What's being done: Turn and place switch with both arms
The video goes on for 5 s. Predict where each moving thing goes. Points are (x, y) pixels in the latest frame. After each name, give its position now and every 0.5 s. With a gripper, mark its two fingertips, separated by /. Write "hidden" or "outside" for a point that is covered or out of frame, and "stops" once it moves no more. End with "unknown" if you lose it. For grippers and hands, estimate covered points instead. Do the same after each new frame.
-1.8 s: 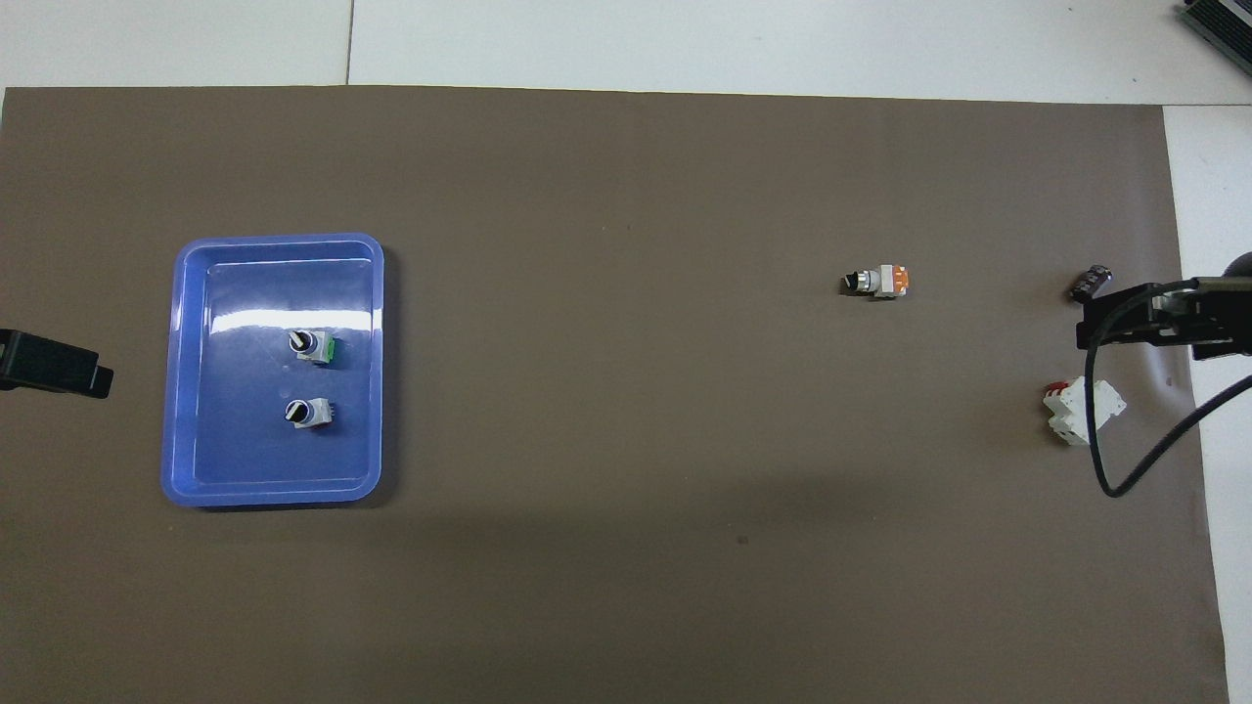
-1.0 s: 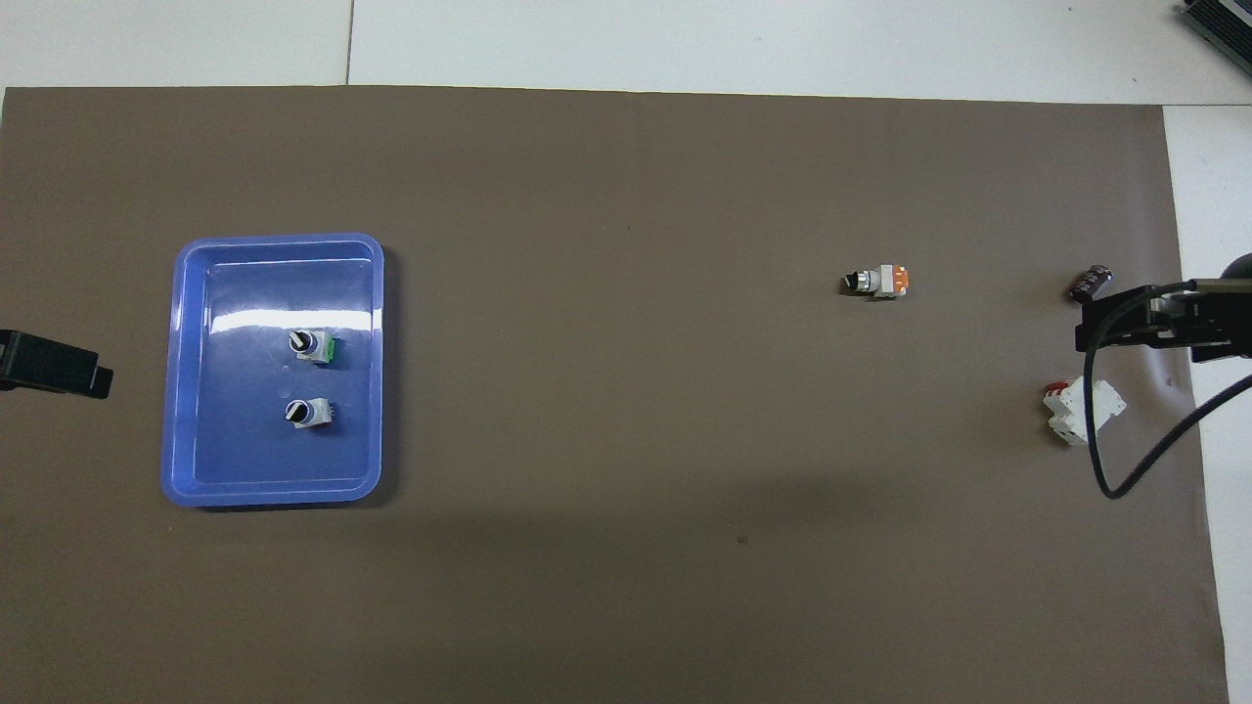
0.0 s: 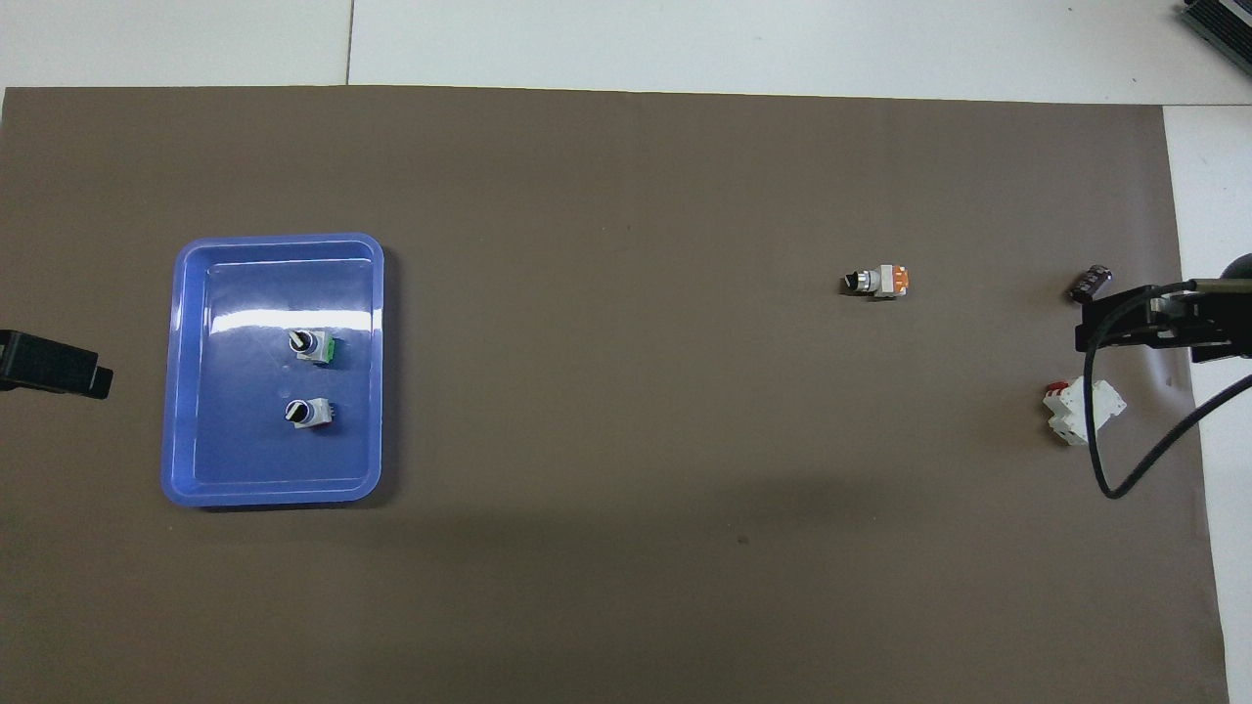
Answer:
white selector switch with black knob and orange block: (876, 282) (876, 282) (876, 282) (876, 282) (876, 282) (876, 282) (876, 282) (876, 282) (862, 287) (813, 309) (717, 348)
robot's right gripper: (1217, 345)/(1102, 335) (1215, 347)/(1101, 337) (1207, 341)/(1095, 331) (1119, 285)/(1021, 288) (997, 239)/(929, 279) (938, 228)/(920, 300) (912, 238)/(917, 307) (896, 244)/(902, 293) (886, 263)/(892, 293) (811, 292)/(821, 326) (709, 326)/(719, 366)

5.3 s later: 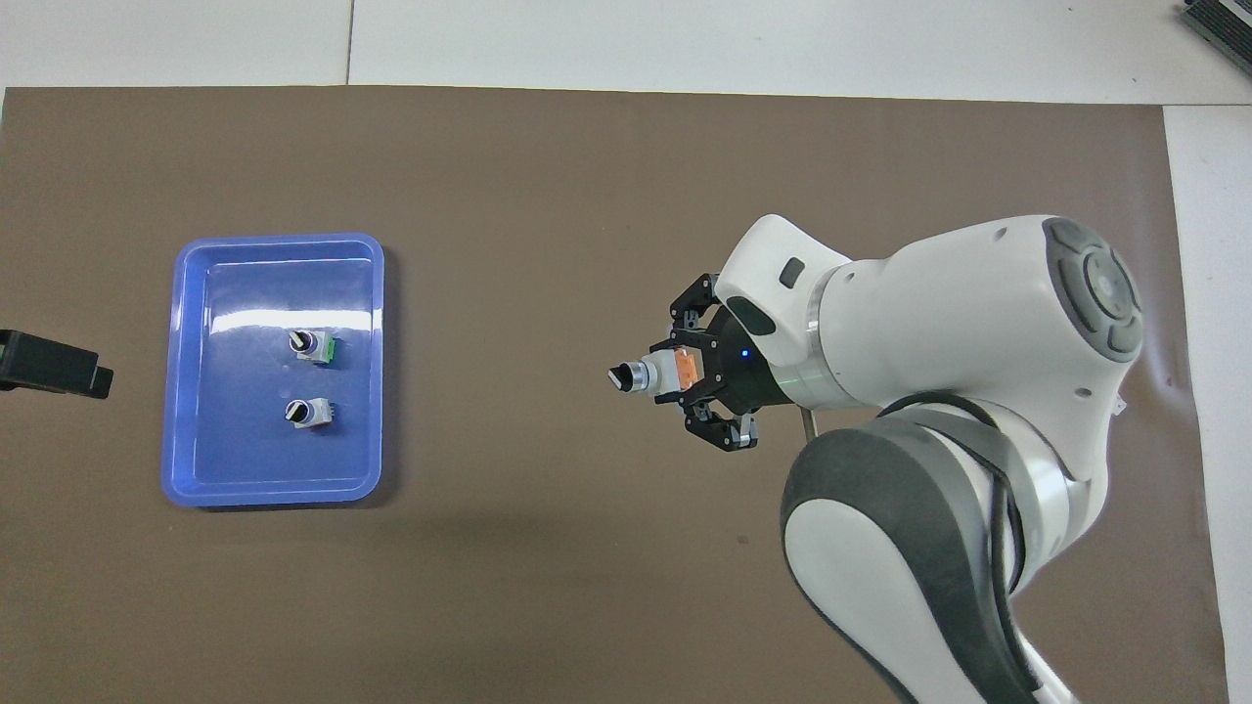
white selector switch with black knob and orange block: (657, 372) (598, 381) (591, 381) (560, 372) (518, 387) (511, 385) (507, 387) (491, 381) stops
robot's left gripper: (96, 382)/outside (96, 382)/outside (108, 389)/outside (220, 392)/(122, 393) (360, 376)/(276, 433) (417, 331)/(357, 421) (442, 366)/(422, 406) (451, 370)/(436, 404) (445, 362)/(432, 392) (442, 343)/(430, 373) (450, 351)/(438, 379)
robot's right gripper: (666, 347)/(672, 391) (610, 355)/(611, 402) (601, 354)/(602, 403) (574, 343)/(573, 394) (529, 358)/(526, 410) (527, 354)/(523, 406) (516, 358)/(512, 410) (507, 352)/(501, 404) stops

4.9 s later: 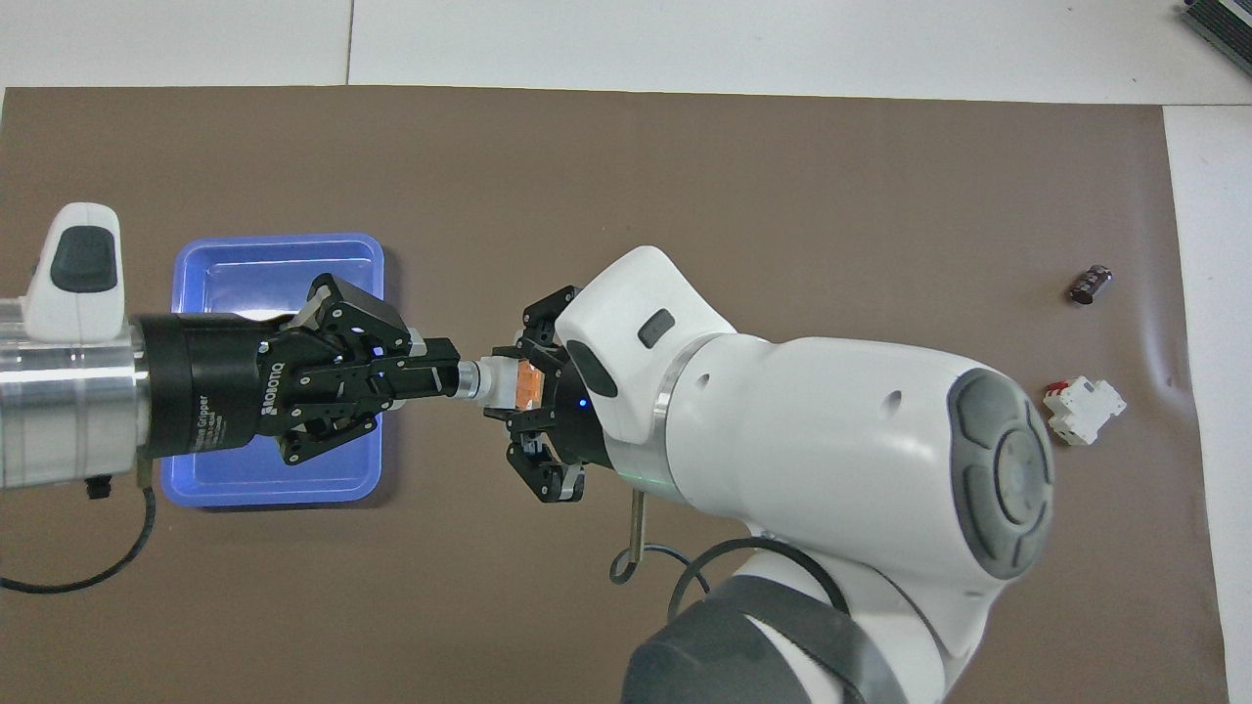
white selector switch with black knob and orange block: (491, 381) (493, 378) (492, 375) (492, 370) (495, 361) (498, 359) (498, 358) (481, 333) (423, 304) (362, 309) (322, 340)
robot's left gripper: (450, 350)/(437, 378) (446, 363)/(442, 372) (443, 362)/(441, 374) (440, 361)/(442, 373) (442, 356)/(446, 366) (446, 359)/(452, 367) (444, 358)/(451, 365) (430, 339)/(437, 346) (366, 300)/(373, 306) (318, 312)/(324, 319) (281, 337)/(285, 345)
robot's right gripper: (508, 351)/(501, 404) (510, 349)/(503, 401) (509, 345)/(502, 398) (509, 340)/(502, 392) (512, 330)/(504, 383) (514, 330)/(506, 382) (512, 328)/(505, 380) (513, 311)/(498, 417) (571, 293)/(548, 409) (689, 238)/(650, 344) (755, 232)/(683, 312)

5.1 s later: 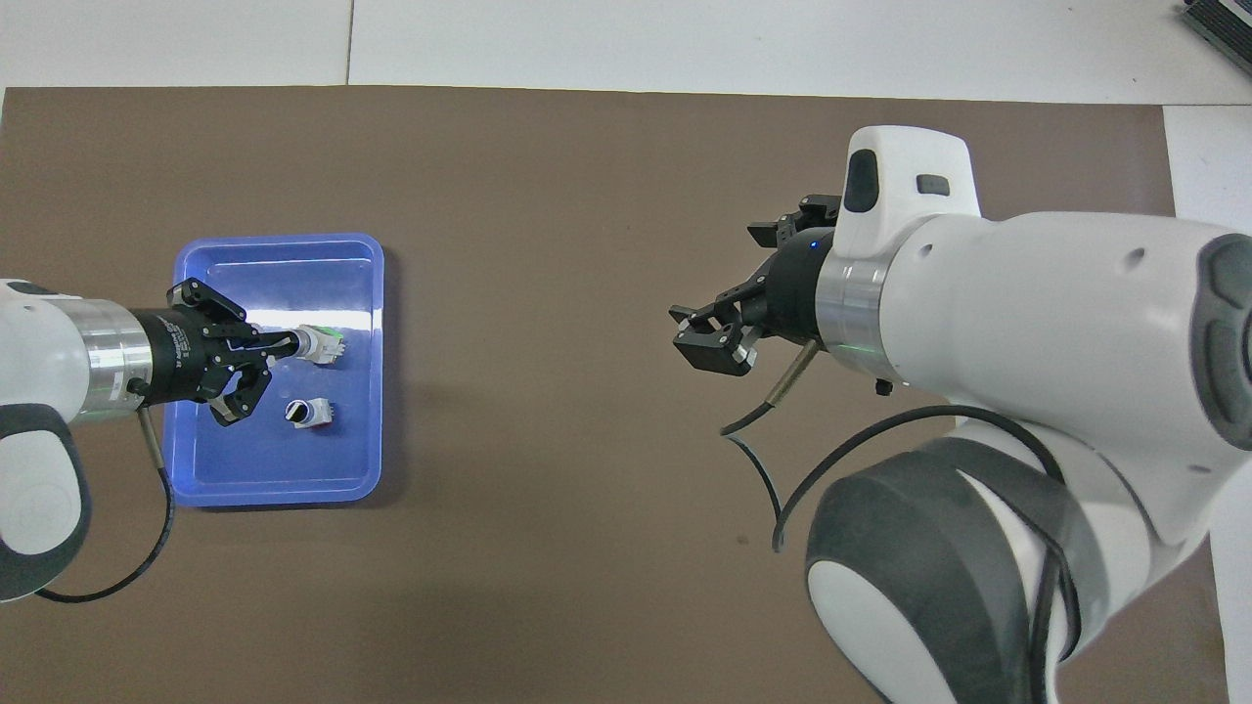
white selector switch with black knob and orange block: (317, 344) (256, 352) (245, 352) (262, 367) (284, 323) stops
robot's left gripper: (273, 340)/(276, 348) (217, 341)/(218, 349) (217, 353)/(218, 361) (229, 360)/(229, 371) (226, 351)/(222, 382) (203, 329)/(159, 383) (197, 318)/(111, 343) (177, 268)/(76, 264) (158, 315)/(54, 304) (142, 347)/(31, 333) (116, 354)/(3, 343)
robot's right gripper: (770, 229)/(694, 304) (920, 230)/(825, 271) (1123, 222)/(1016, 244) outside/(1165, 311) outside/(1154, 323) outside/(1134, 323) (1250, 336)/(1133, 322) stops

